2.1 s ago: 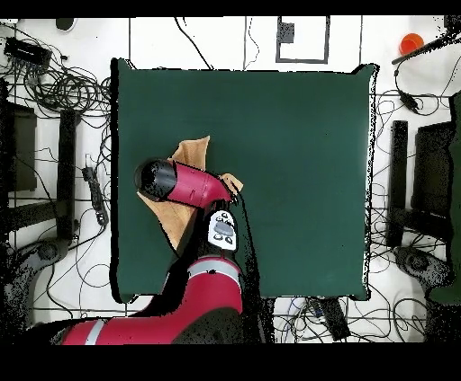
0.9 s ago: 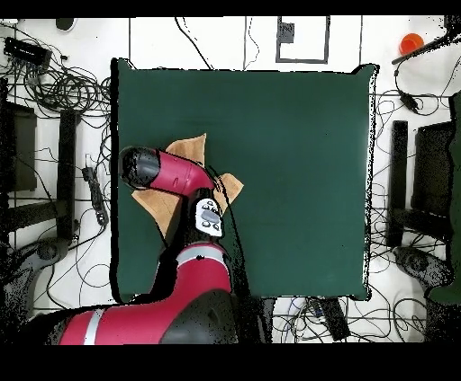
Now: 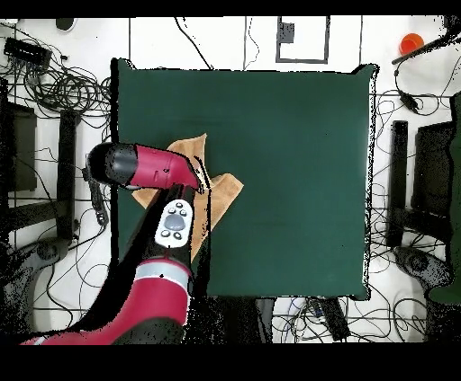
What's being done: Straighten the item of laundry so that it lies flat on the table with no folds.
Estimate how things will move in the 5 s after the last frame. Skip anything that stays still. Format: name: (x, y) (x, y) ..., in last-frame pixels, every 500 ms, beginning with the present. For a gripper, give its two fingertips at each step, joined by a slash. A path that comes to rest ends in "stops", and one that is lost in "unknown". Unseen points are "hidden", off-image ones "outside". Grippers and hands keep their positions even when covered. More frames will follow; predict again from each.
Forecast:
gripper: (138, 163)/(152, 164) (130, 152)/(145, 152) (144, 142)/(159, 143) (152, 141)/(168, 143) (149, 142)/(164, 143) (154, 138)/(170, 139) (161, 130)/(177, 132) (165, 128)/(181, 130) (170, 133)/(186, 134) (176, 135)/(191, 136) (180, 134)/(196, 135)

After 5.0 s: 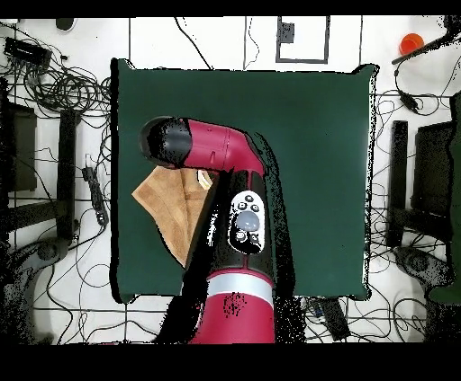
gripper: (180, 134)/(195, 135) (181, 133)/(196, 134) (185, 129)/(201, 130) (187, 128)/(204, 129) (187, 128)/(204, 130) (193, 135)/(208, 135) (199, 139)/(214, 139) (203, 140)/(218, 139) stops

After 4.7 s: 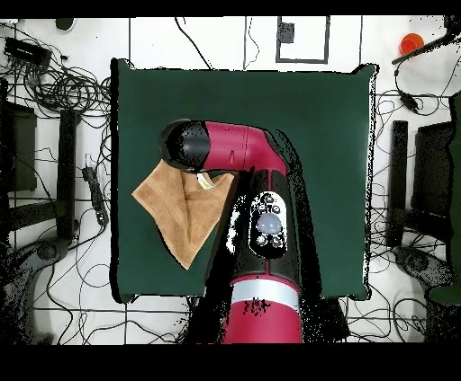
gripper: (202, 142)/(218, 141) (202, 142)/(217, 141) (204, 144)/(219, 143) (209, 148)/(223, 147) (213, 151)/(227, 150) (202, 149)/(216, 148) (196, 145)/(210, 144) (199, 145)/(214, 144) (199, 145)/(214, 144) (198, 147)/(213, 146) (197, 151)/(211, 149)

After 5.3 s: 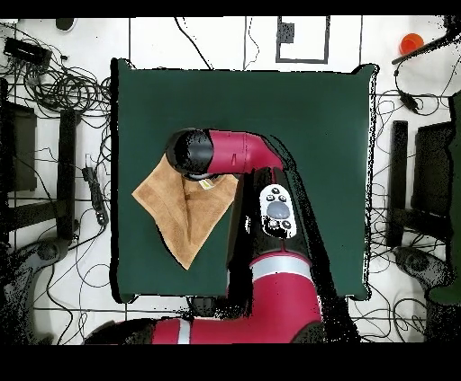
gripper: (195, 155)/(210, 153) (193, 161)/(207, 160) (192, 166)/(206, 165) (192, 166)/(207, 165) (194, 169)/(208, 167) (195, 171)/(209, 168) (194, 171)/(208, 169) (192, 179)/(206, 176) (193, 185)/(207, 182) (196, 185)/(209, 183) (205, 184)/(215, 183)

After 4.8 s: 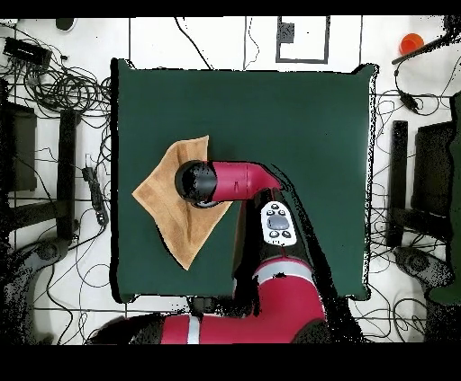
tan towel: (187, 196) (188, 196) (188, 196) (188, 196) (188, 195) (188, 193) (188, 193) (188, 192) (189, 190) (192, 185) (193, 182)
gripper: (202, 184)/(216, 182) (210, 184)/(210, 184) (210, 184)/(210, 184) (210, 183)/(210, 183) (212, 179)/(212, 179) (213, 176)/(213, 176) (214, 172)/(214, 172) (215, 169)/(215, 169) (217, 165)/(217, 165) (224, 160)/(224, 160) (227, 157)/(227, 157)

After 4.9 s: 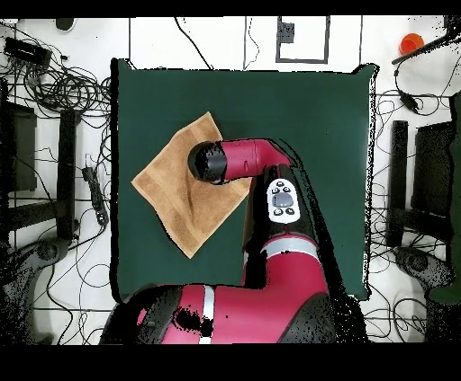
tan towel: (193, 183) (194, 182) (196, 180) (201, 178) (206, 175) stops
gripper: (226, 157)/(226, 157) (227, 156)/(227, 156) (229, 153)/(229, 153) (237, 151)/(237, 151) (243, 149)/(243, 149) (244, 149)/(244, 149) (244, 149)/(244, 149) (244, 149)/(244, 149) (244, 149)/(244, 149) (241, 146)/(248, 144) (245, 141)/(259, 138)

